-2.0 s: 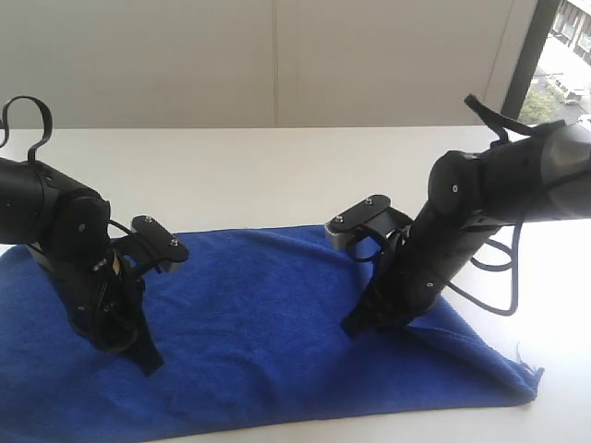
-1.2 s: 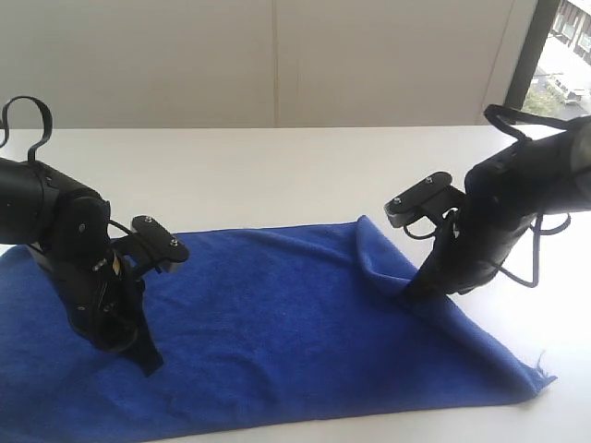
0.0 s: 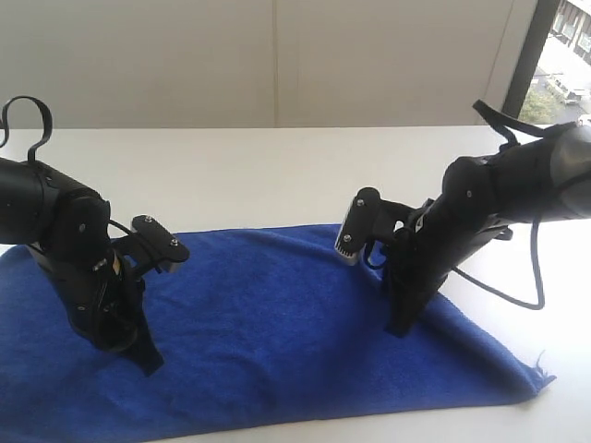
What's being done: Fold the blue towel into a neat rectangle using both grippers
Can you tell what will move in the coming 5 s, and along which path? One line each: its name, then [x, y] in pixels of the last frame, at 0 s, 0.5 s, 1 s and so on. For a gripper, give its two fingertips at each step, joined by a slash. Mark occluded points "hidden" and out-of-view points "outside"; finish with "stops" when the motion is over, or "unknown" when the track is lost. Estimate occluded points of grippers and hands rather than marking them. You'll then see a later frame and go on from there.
blue towel: [223, 333] [235, 330] [242, 327] [242, 327] [242, 327] [242, 327] [244, 326] stops
robot's left gripper: [125, 342]/[127, 344] [125, 342]/[127, 344] [125, 342]/[128, 344] [125, 342]/[128, 344] [125, 342]/[128, 344] [125, 342]/[128, 344] [128, 341]/[131, 343] [128, 342]/[130, 344] [128, 343]/[130, 345] [129, 342]/[131, 344] [125, 266]/[150, 284]
robot's right gripper: [386, 289]/[387, 285] [441, 258]/[442, 257] [475, 236]/[491, 226] [418, 249]/[428, 241] [411, 266]/[426, 253] [415, 257]/[416, 256] [439, 223]/[439, 223] [449, 208]/[450, 208] [449, 200]/[449, 200] [457, 209]/[483, 193] [473, 222]/[494, 215]

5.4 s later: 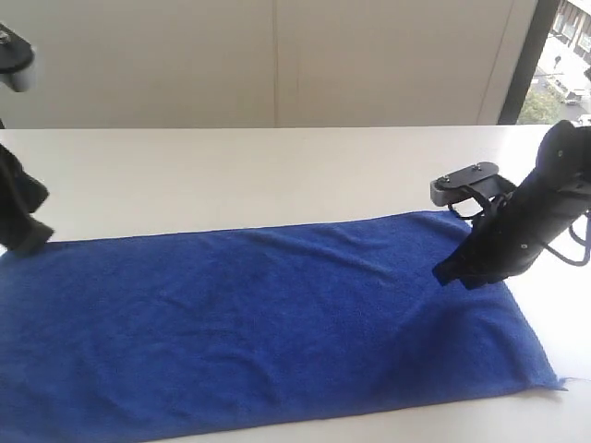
blue towel: [247, 324] [247, 324] [259, 328] [275, 332] [287, 336] [287, 336] [287, 336] [287, 336] [293, 336] [304, 336] [315, 336]
robot's left gripper: [30, 195]/[34, 197] outside outside outside outside outside/[3, 222] stops
robot's right gripper: [466, 284]/[467, 284] [474, 277]/[474, 277] [484, 289]/[484, 289] [530, 315]/[530, 315] [532, 284]/[532, 284] [514, 268]/[516, 268] [524, 280]/[550, 277] [530, 311]/[559, 308] [535, 317]/[562, 314] [543, 316]/[555, 315] [569, 317]/[570, 317]

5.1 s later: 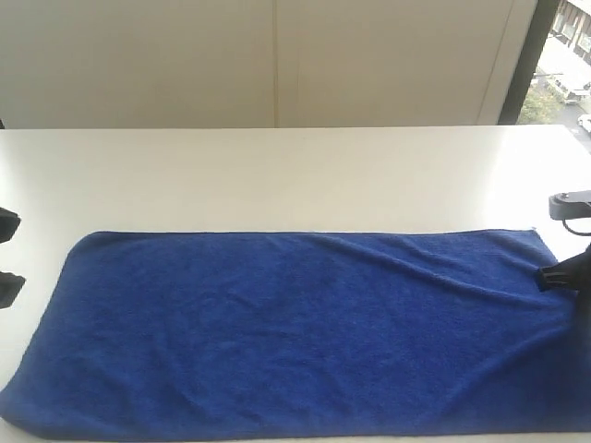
blue towel: [317, 336] [314, 335] [255, 337] [216, 337] [204, 336] [194, 336] [194, 336] [194, 336] [241, 336] [296, 338] [323, 339]
robot's left gripper: [0, 219]/[4, 221] [0, 219]/[4, 221] [3, 214]/[7, 217] [6, 216]/[10, 218] outside/[2, 213] outside outside outside outside outside outside
robot's right gripper: [585, 316]/[587, 316] [567, 281]/[569, 281] [346, 258]/[347, 258] [173, 252]/[174, 252] [109, 243]/[110, 243] [72, 264]/[129, 254] [234, 307]/[236, 305] [284, 317]/[284, 316] [325, 312]/[325, 312] [396, 322]/[396, 322] [421, 328]/[422, 328]

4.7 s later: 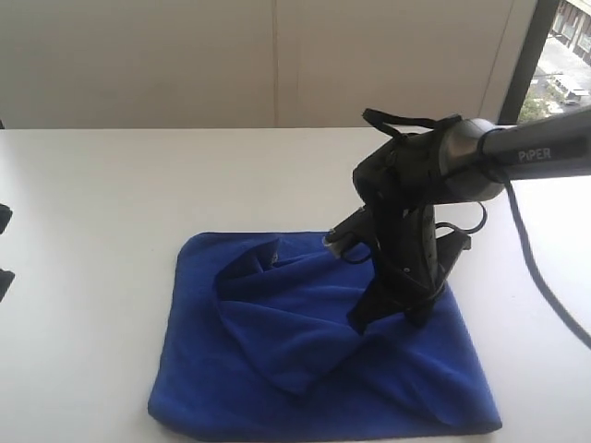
robot's left gripper: outside [12, 224]/[16, 225] [116, 317]/[118, 319] [136, 336]/[138, 336] [117, 349]/[141, 344] [151, 384]/[177, 368] [139, 436]/[141, 436] [144, 401]/[177, 398] [146, 399]/[179, 393] [160, 404]/[191, 396] [191, 362]/[217, 351]
robot's right gripper: [418, 331]/[418, 331] [418, 317]/[418, 316] [396, 254]/[396, 254] [352, 297]/[352, 297] [352, 296]/[352, 295] [352, 309]/[352, 309] [335, 312]/[335, 312] [324, 319]/[324, 319] [324, 321]/[324, 321] stops

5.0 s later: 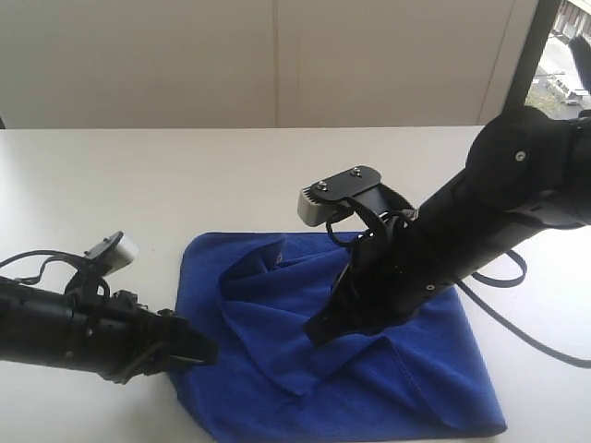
robot's left gripper: [191, 362]/[217, 351] [179, 374]/[203, 372] [137, 413]/[176, 414] [156, 403]/[194, 398] [174, 391]/[195, 386] [180, 417]/[199, 412] [160, 436]/[173, 435] [139, 434]/[179, 433] [176, 381]/[188, 381] [176, 431]/[179, 433] [159, 441]/outside

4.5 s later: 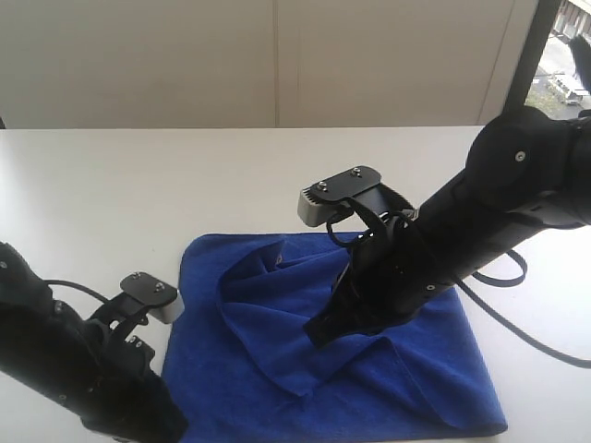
robot's left gripper: [180, 427]/[183, 429] [159, 441]/outside [165, 379]/[168, 381] [110, 298]/[114, 299] [81, 349]/[85, 350] stops
robot's right gripper: [325, 324]/[325, 324] [325, 324]/[325, 324] [325, 324]/[325, 324] [313, 340]/[314, 332] [282, 392]/[286, 347] [279, 385]/[284, 339] [295, 415]/[297, 383] [293, 430]/[298, 370] [284, 403]/[290, 352] [282, 411]/[289, 361] [284, 410]/[289, 376]

